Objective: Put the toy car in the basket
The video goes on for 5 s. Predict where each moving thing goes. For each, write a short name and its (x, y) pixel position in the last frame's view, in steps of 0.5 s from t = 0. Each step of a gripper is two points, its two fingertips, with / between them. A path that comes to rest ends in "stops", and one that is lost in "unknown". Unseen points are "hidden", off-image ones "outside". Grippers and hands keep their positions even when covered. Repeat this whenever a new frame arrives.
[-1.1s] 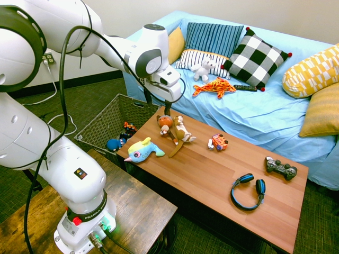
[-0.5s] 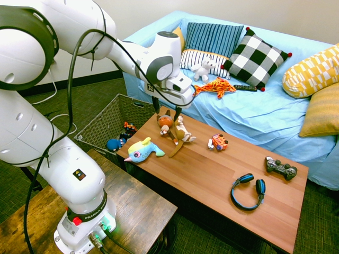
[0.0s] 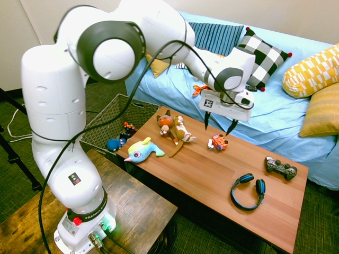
orange toy car: (218, 142) (218, 142) (218, 142) (218, 142) (219, 142) (219, 137) (217, 114) (193, 95) (142, 92) (126, 101) hidden
gripper: (224, 133)/(206, 127) (235, 136)/(219, 132) (231, 141)/(216, 138) (231, 142)/(217, 141) (230, 144)/(216, 143) (228, 143)/(218, 143) (234, 133)/(224, 133) (205, 95)/(196, 96) (126, 93)/(118, 95) (131, 98)/(123, 100) (136, 92)/(124, 94)

